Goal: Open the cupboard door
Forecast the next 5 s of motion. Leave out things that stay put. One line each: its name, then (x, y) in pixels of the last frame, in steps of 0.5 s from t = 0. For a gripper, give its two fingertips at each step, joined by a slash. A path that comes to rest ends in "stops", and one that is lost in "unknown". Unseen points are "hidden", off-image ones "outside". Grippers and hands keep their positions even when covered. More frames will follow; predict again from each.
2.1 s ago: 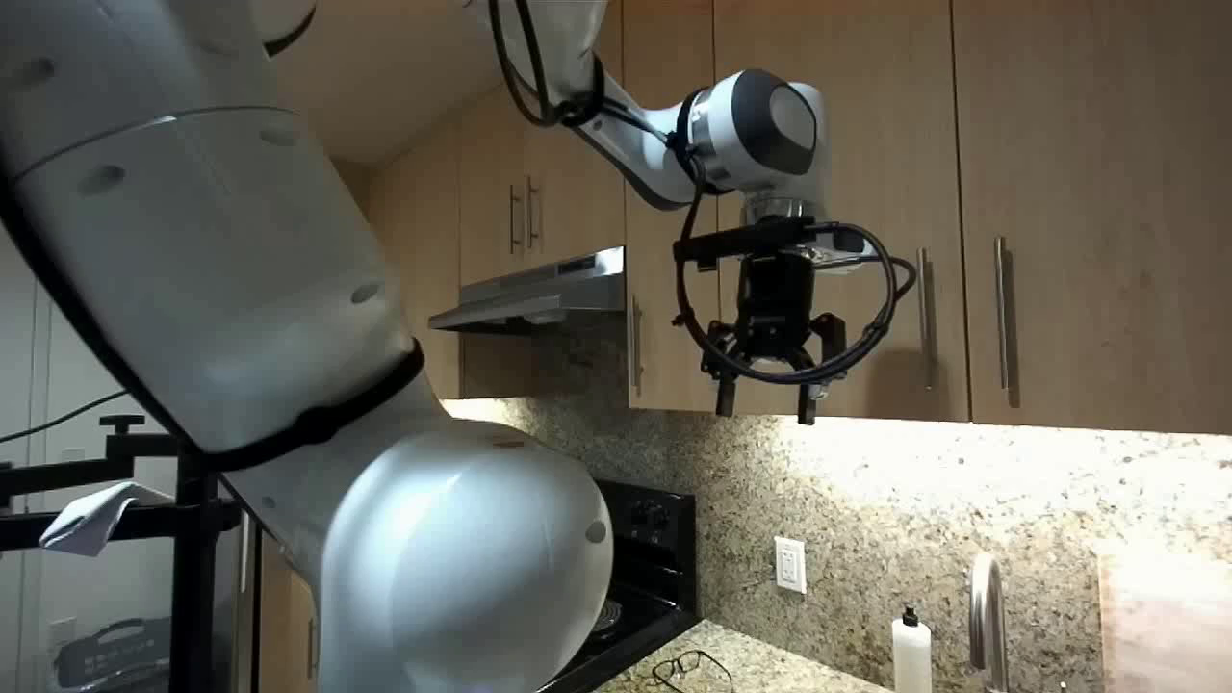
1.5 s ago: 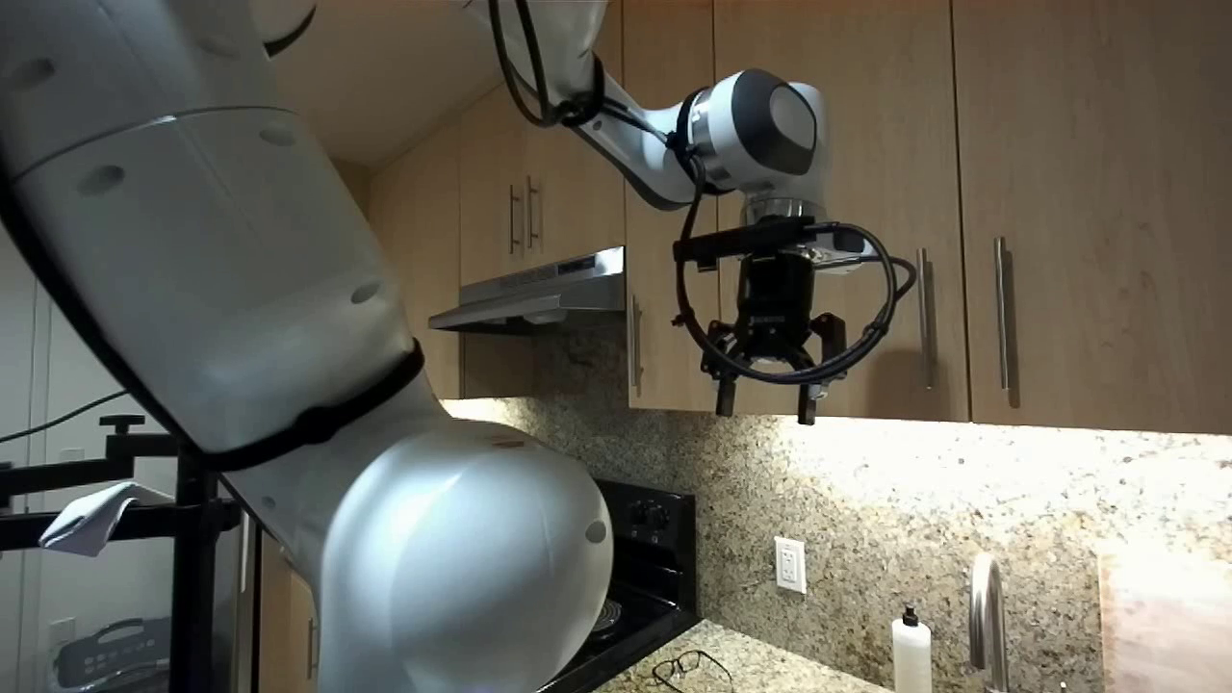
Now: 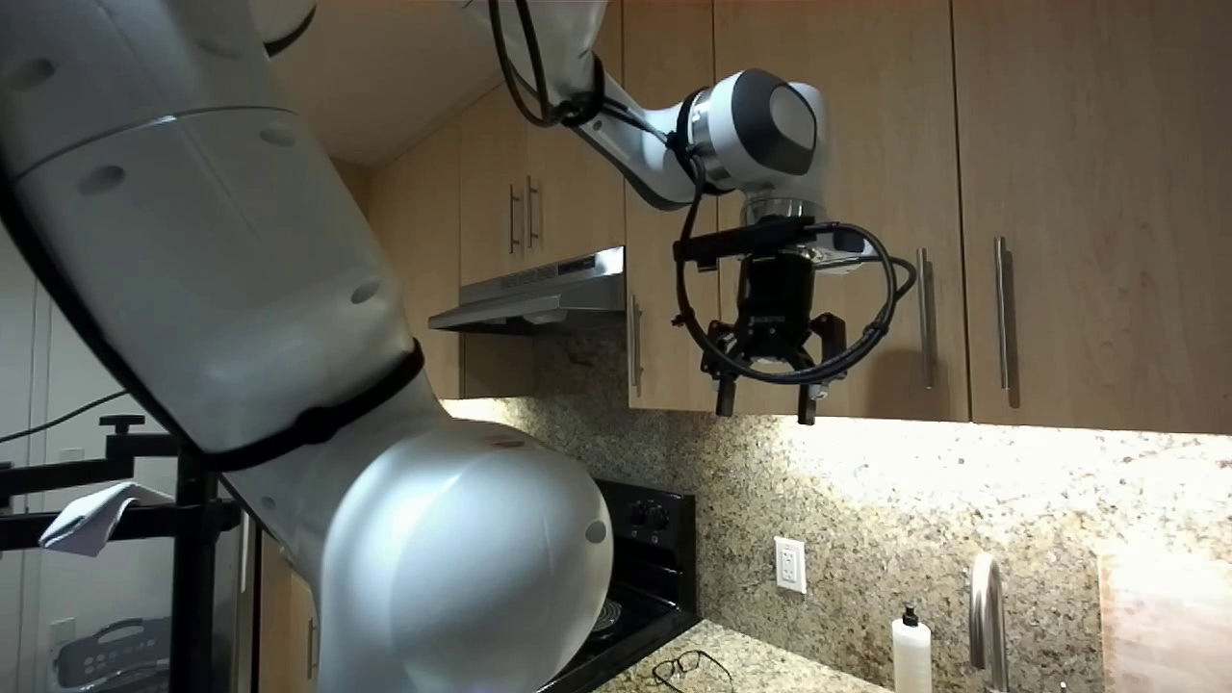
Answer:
gripper: (803, 424)/(729, 418) (803, 424)/(729, 418) (814, 404)/(746, 401) (830, 358)/(776, 357) (845, 307)/(803, 315) (842, 287)/(813, 299) (812, 263)/(801, 286) (812, 265)/(803, 288) (854, 227)/(842, 250) (883, 219)/(869, 241) (903, 272)/(890, 295)

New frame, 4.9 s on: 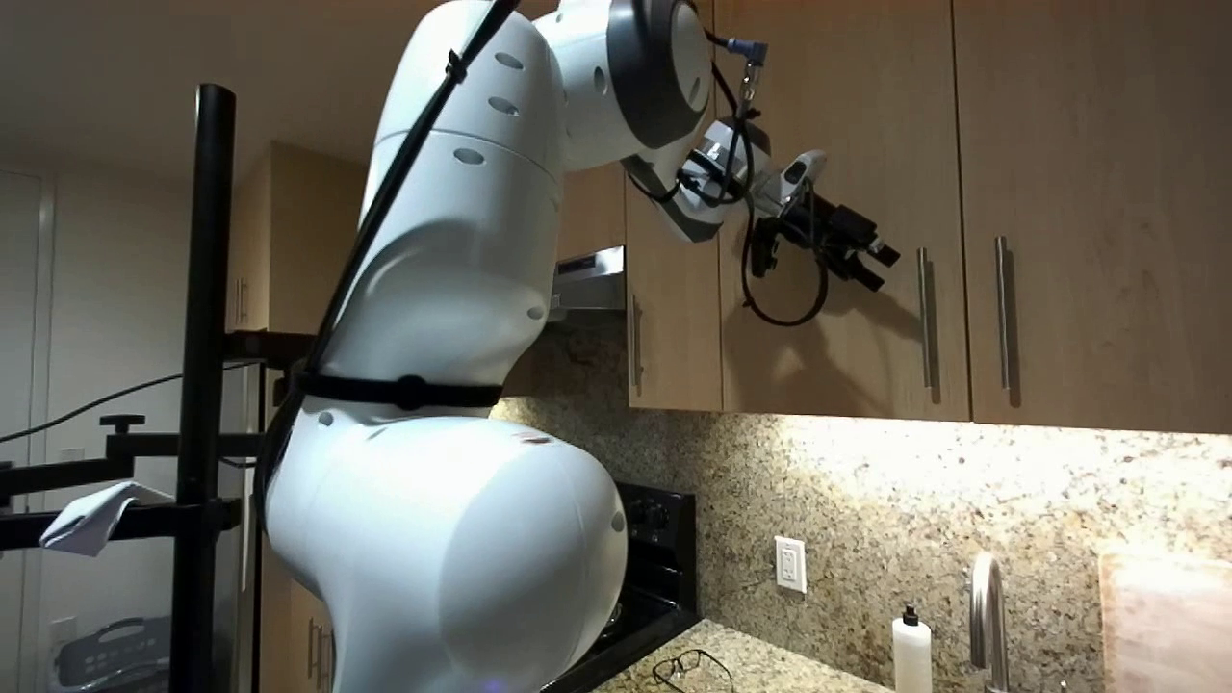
gripper: (895, 261)/(882, 283) (922, 284)/(909, 308) (931, 278)/(918, 303) (930, 278)/(919, 302) (915, 285)/(906, 309) (924, 277)/(919, 300) (923, 276)/(919, 299) (930, 276)/(921, 299) (943, 276)/(927, 297) stops

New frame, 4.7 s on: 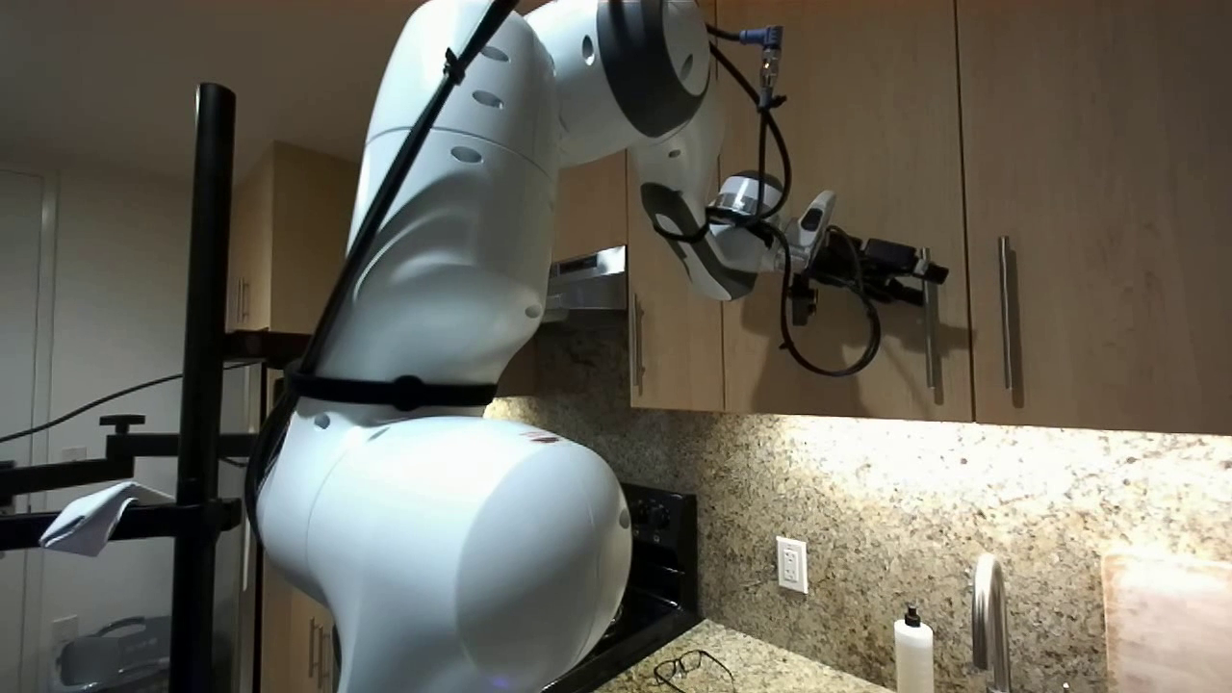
wooden cupboard door with metal handle: (839, 208) (839, 208) (839, 208) (839, 208) (838, 208) (832, 209) (824, 210) (816, 211) (806, 212) (786, 214) (766, 214)
gripper: (945, 277)/(930, 297) (941, 280)/(930, 297) (938, 281)/(928, 297) (933, 283)/(926, 297) (926, 287)/(923, 295) (915, 287)/(914, 293) (898, 286)/(899, 293) (873, 284)/(882, 292) (830, 281)/(856, 290) (773, 283)/(816, 290) (719, 286)/(773, 292)

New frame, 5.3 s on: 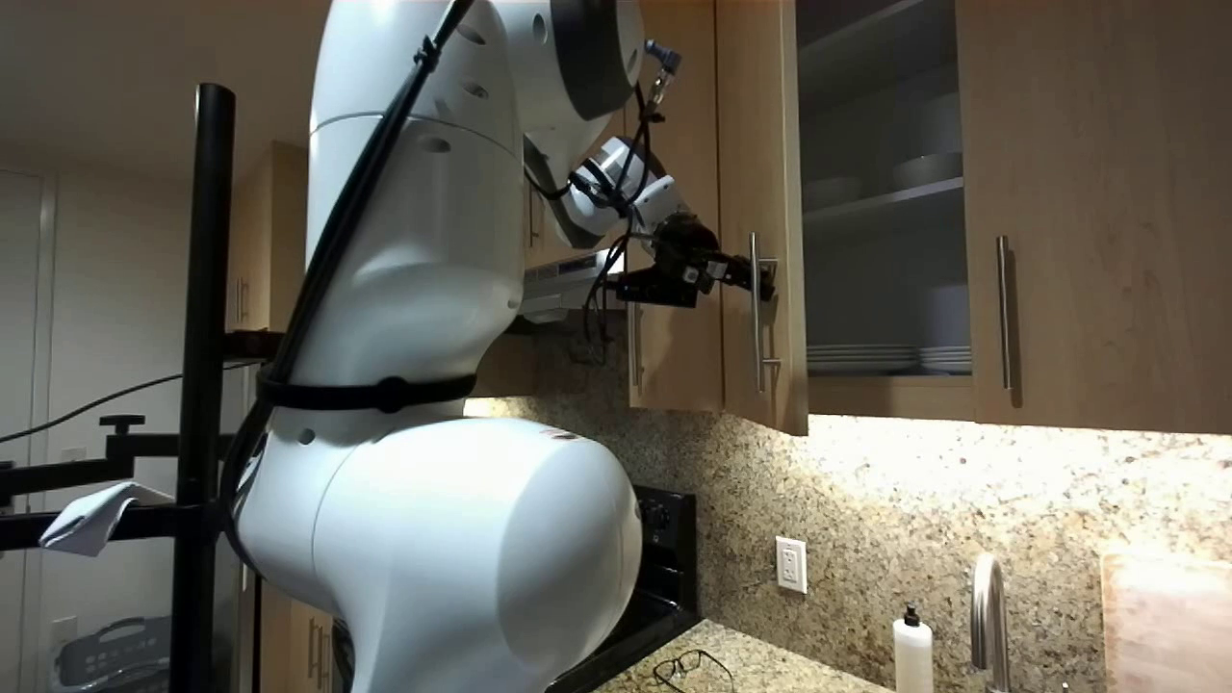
wooden cupboard door with metal handle: (760, 214) (760, 214) (763, 214) (777, 214) stops
gripper: (714, 286)/(769, 292) (713, 283)/(769, 290) (706, 280)/(764, 288) (740, 276)/(776, 286) (742, 275)/(760, 289) (736, 252)/(751, 268) (793, 205)/(787, 232) (887, 147)/(855, 186) (997, 162)/(929, 189) (1041, 172)/(968, 200) (1056, 154)/(975, 175)

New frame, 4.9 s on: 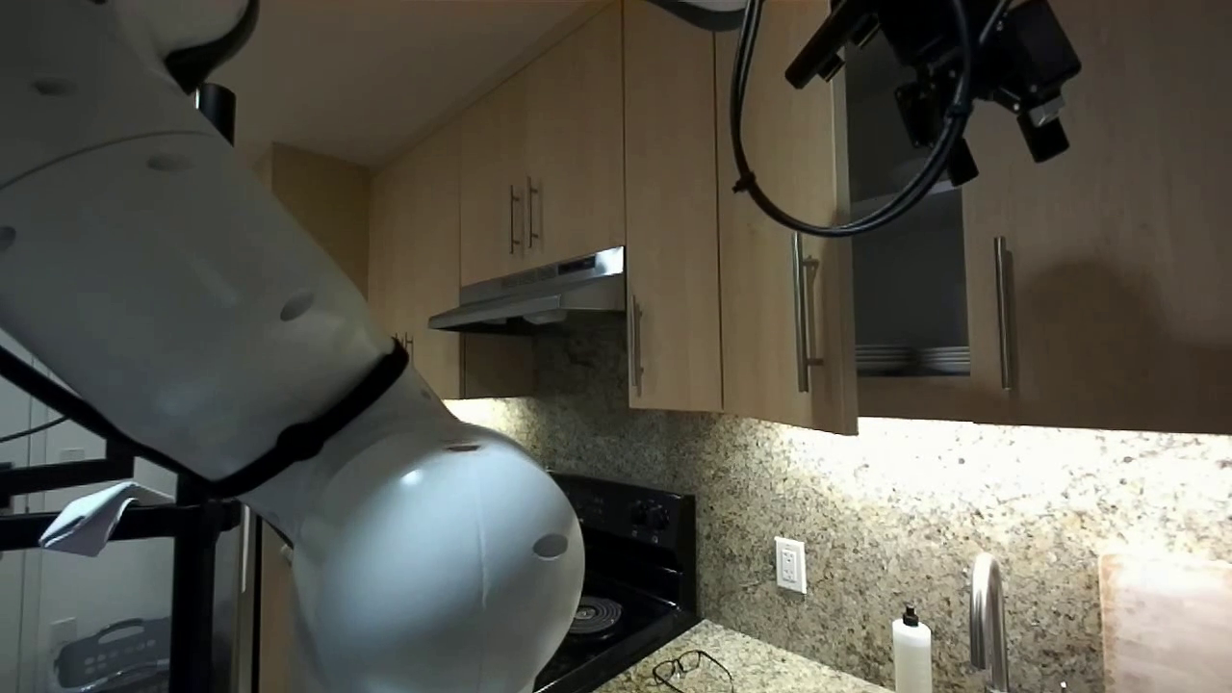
wooden cupboard door with metal handle: (785, 214) (785, 214) (785, 214) (785, 214) (785, 214) (785, 214) (785, 214) (784, 214) (778, 214) (765, 215) (752, 217)
gripper: (1051, 158)/(973, 181) (1044, 164)/(958, 173) (1004, 198)/(926, 199) (1003, 211)/(926, 210) (991, 219)/(916, 218) (976, 225)/(902, 225) (961, 217)/(887, 220) (949, 214)/(876, 217) (932, 226)/(861, 227) (911, 227)/(840, 229) (886, 225)/(816, 228)

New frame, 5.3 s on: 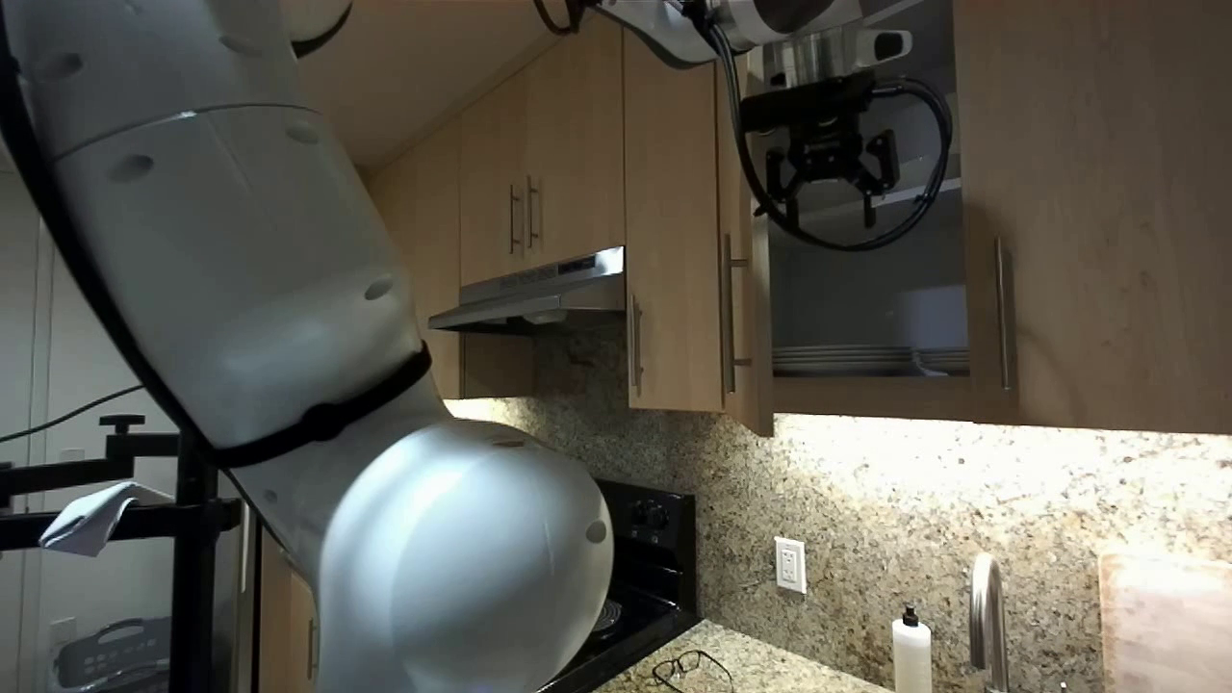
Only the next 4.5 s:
wooden cupboard door with metal handle: (743, 218) (732, 220) (723, 222) (716, 223) (711, 223) (705, 223) (701, 223) (700, 223) (695, 223) (688, 223)
gripper: (867, 227)/(797, 230) (845, 224)/(777, 230) (831, 226)/(764, 233) (822, 226)/(756, 234) (811, 223)/(747, 232) (799, 222)/(736, 231) (789, 227)/(727, 235) (785, 234)/(723, 238) (776, 237)/(715, 240) (763, 241)/(704, 244)

